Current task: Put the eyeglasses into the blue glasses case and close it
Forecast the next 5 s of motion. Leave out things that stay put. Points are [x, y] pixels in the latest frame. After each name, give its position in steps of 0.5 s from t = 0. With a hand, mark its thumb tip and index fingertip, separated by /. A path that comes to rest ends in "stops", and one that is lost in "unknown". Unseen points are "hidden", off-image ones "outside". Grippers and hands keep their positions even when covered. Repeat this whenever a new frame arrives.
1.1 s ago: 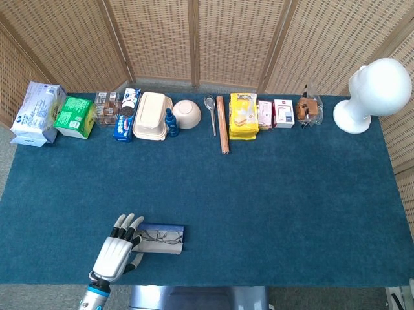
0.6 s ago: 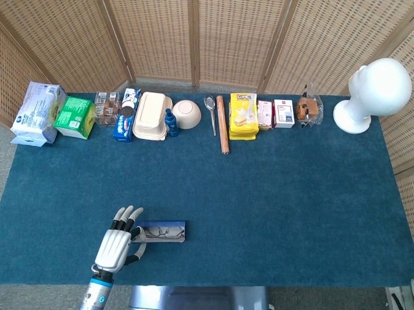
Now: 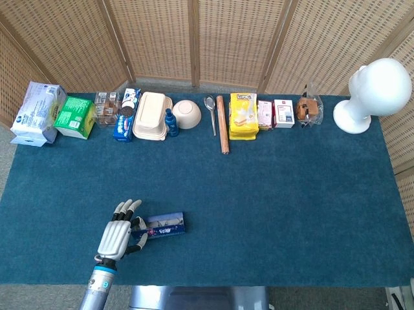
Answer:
blue glasses case: [158, 226] [157, 214] [155, 211] [153, 209] [149, 205] [138, 200] [132, 197] [128, 199] stops
thin-framed eyeglasses: [160, 225] [158, 213] [157, 212] [154, 209] [151, 205] hidden [134, 196] [129, 197] hidden hidden hidden
left robot hand: [146, 234]/[144, 228] [145, 227]/[144, 222] [142, 223]/[141, 219] [139, 218]/[138, 214] [136, 214]/[136, 210] [127, 209]/[125, 204] [118, 204]/[117, 199] [110, 203]/[109, 189] [111, 198]/[100, 169] [107, 195]/[96, 167] [110, 192]/[99, 163]

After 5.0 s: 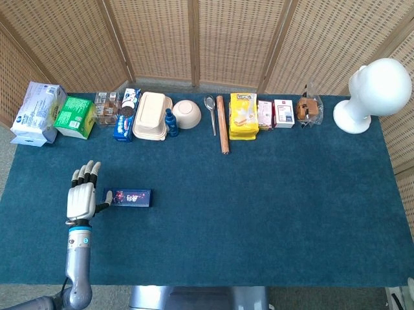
blue glasses case: [127, 198] [127, 198] [127, 198] [127, 198] [135, 197] [152, 194] [168, 196] stops
left robot hand: [110, 192]/[99, 163] [114, 213]/[111, 180] [115, 214]/[113, 181] [122, 210]/[121, 184] [133, 206]/[131, 187] [150, 201]/[149, 182] [163, 204]/[164, 181] [143, 206]/[143, 173] [95, 213]/[85, 177] [43, 231]/[21, 196] [38, 237]/[21, 205]
right robot hand: outside [402, 273]/[413, 242] [399, 269]/[413, 237] [403, 269]/[413, 237] [408, 270]/[413, 239] [410, 271]/[413, 240] [409, 270]/[413, 239] [395, 260]/[408, 229] [366, 243]/[377, 212] [338, 227]/[345, 198] [336, 225]/[343, 197]

